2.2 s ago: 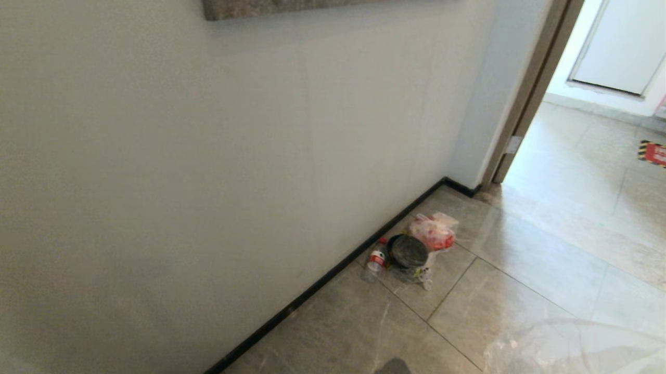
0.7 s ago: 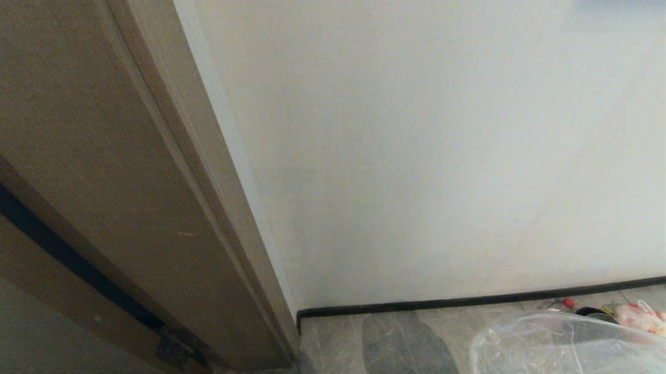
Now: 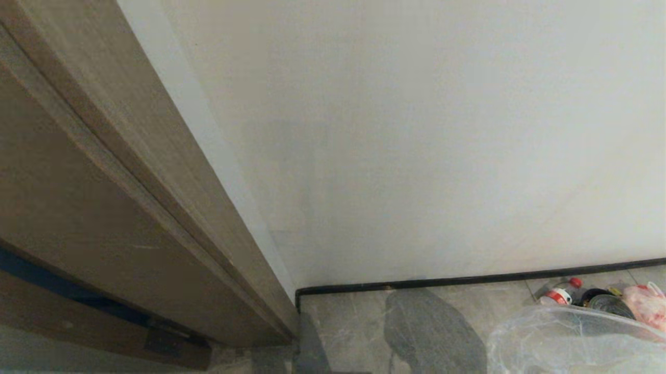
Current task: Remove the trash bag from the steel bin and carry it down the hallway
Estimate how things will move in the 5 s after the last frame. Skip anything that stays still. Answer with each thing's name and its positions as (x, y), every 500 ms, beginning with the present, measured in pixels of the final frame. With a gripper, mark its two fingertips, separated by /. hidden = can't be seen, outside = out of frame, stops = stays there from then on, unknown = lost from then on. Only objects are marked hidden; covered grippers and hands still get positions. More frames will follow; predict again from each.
clear plastic trash bag: (573, 344) (563, 338) (574, 336) (561, 342) (547, 349) (509, 355) (494, 356) stops
robot's right gripper: outside outside outside (652, 298)/(654, 297) (593, 334)/(610, 322) (588, 349)/(612, 319) (613, 315)/(639, 290) outside outside outside outside

